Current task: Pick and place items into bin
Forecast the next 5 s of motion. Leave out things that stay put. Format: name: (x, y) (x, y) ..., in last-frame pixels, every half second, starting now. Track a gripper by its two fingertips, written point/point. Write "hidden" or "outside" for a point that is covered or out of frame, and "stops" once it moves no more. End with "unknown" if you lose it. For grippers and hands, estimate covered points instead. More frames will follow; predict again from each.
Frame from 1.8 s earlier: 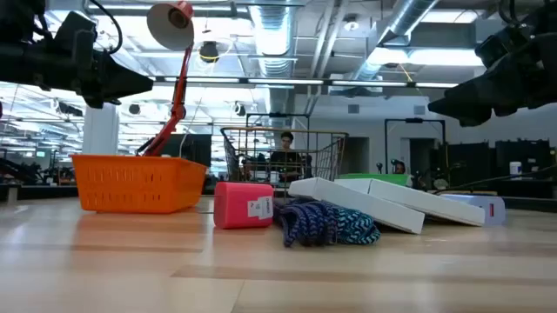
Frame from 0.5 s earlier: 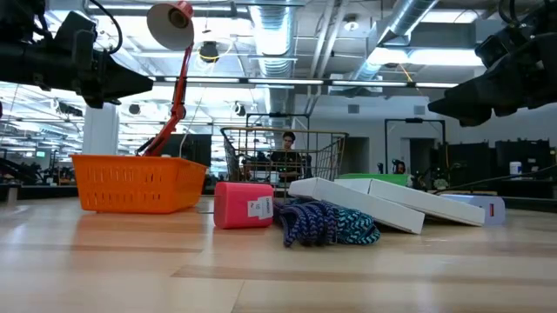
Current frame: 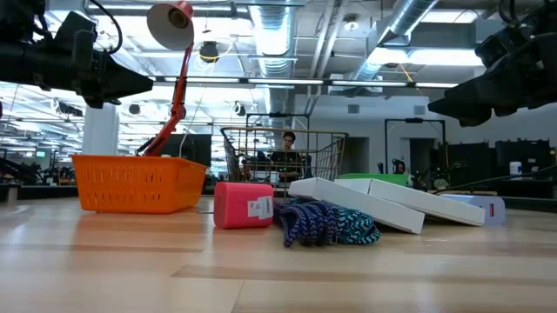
robot's right gripper: (444, 97)/(429, 108) (444, 97)/(429, 108) (444, 97)/(429, 108) (444, 97)/(429, 108) (444, 97)/(429, 108) (444, 97)/(429, 108) (444, 97)/(429, 108) (444, 96)/(429, 107) (438, 51)/(425, 74) outside/(434, 2) (419, 17)/(413, 24)

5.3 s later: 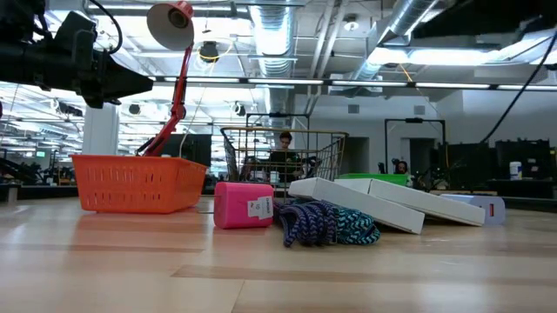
white flat box: (408, 202) (408, 202) (408, 202) (408, 202) (408, 202) (408, 202) (407, 202) (403, 202) (397, 201) (393, 201) (389, 202)
white flat box: (356, 204) (356, 204) (356, 204) (356, 204) (356, 204) (356, 204) (356, 205) (353, 205) (348, 206) (342, 206) (337, 207)
pink wall charger: (243, 205) (243, 205) (243, 205) (243, 205) (243, 205) (243, 205) (243, 205) (241, 205) (236, 205) (231, 205) (226, 205)
purple braided cable: (305, 223) (305, 223) (305, 223) (305, 223) (305, 223) (305, 223) (305, 223) (304, 223) (299, 223) (292, 223) (283, 223)
teal braided cable: (351, 225) (351, 225) (351, 225) (351, 225) (351, 225) (351, 225) (351, 225) (349, 225) (345, 226) (335, 226) (325, 225)
robot's right gripper: (423, 39)/(414, 38) (432, 98)/(416, 87) (440, 128)/(416, 114) (438, 182)/(412, 156) (431, 200)/(407, 170) (418, 206)/(399, 176) (417, 214)/(396, 185) (410, 219)/(394, 195) (405, 218)/(396, 205) (404, 218)/(397, 207) (402, 213)/(402, 212)

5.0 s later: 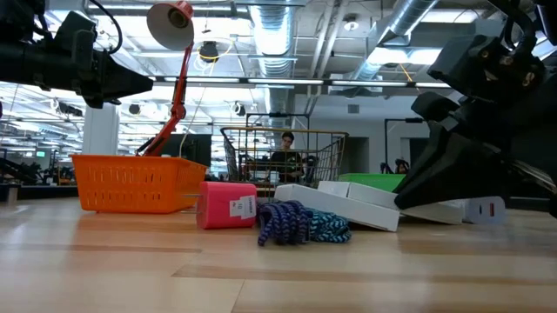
white flat box: (389, 202) (387, 202) (384, 201) (381, 195) (374, 173) (352, 140) (325, 105) (308, 95) (280, 167) (278, 175) (278, 175)
robot's right gripper: (402, 213)/(402, 212) (400, 211)/(400, 211) (394, 199)/(394, 199) (392, 188)/(392, 188) (389, 165)/(389, 165) (360, 132)/(360, 132) (329, 93)/(329, 93) (316, 76)/(316, 76) (298, 89)/(298, 89) (292, 86)/(292, 86) (291, 74)/(291, 74)

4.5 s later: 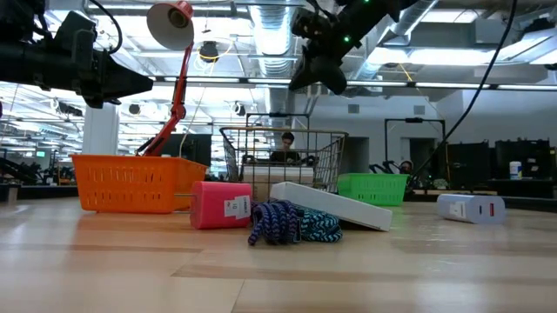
robot's left gripper: (152, 87)/(153, 84) (152, 87)/(153, 84) (152, 87)/(153, 84) (152, 87)/(153, 84) (152, 85)/(153, 82) (150, 45)/(149, 39) (159, 18)/(155, 12) (217, 3)/(214, 0) (257, 39)/(255, 42) (267, 31)/(264, 37) (264, 40)/(261, 46)
robot's right gripper: (292, 86)/(292, 86) (291, 74)/(291, 74) (324, 98)/(324, 98) (343, 102)/(343, 102) (367, 81)/(367, 81) (374, 82)/(374, 82) (395, 64)/(395, 64) (405, 57)/(405, 57) (418, 39)/(418, 39) (402, 55)/(402, 55) (388, 119)/(388, 119)

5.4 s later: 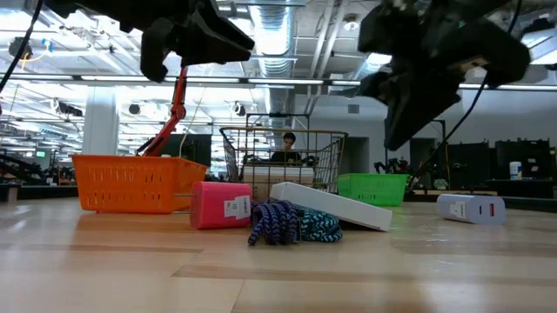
robot's left gripper: (255, 44)/(251, 54) (255, 45)/(249, 57) (262, 83)/(252, 99) (270, 100)/(257, 120) (268, 102)/(250, 120) (279, 89)/(258, 107) (300, 119)/(279, 139) (300, 121)/(279, 141) (295, 126)/(274, 145) (298, 136)/(278, 154) (299, 143)/(278, 161)
robot's right gripper: (390, 147)/(390, 147) (388, 173)/(388, 173) (384, 202)/(384, 202) (384, 201)/(384, 201) (383, 199)/(383, 199) (385, 200)/(384, 200) (384, 210)/(384, 210) (378, 217)/(378, 217) (367, 219)/(367, 219) (372, 225)/(372, 225) (371, 225)/(371, 225)

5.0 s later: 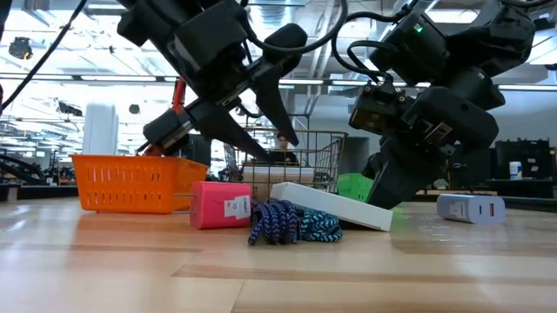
white flat box: (331, 206) (331, 206) (331, 206) (331, 206) (331, 206) (331, 207) (332, 208) (337, 208) (342, 206) stops
robot's left gripper: (299, 143)/(278, 161) (298, 140)/(277, 159) (312, 140)/(292, 157) (305, 152)/(284, 165) (300, 163)/(277, 175) (299, 164)/(274, 177) (298, 194)/(274, 207) (312, 188)/(289, 203) (318, 185)/(300, 197) (314, 186)/(302, 194) (306, 188)/(306, 188)

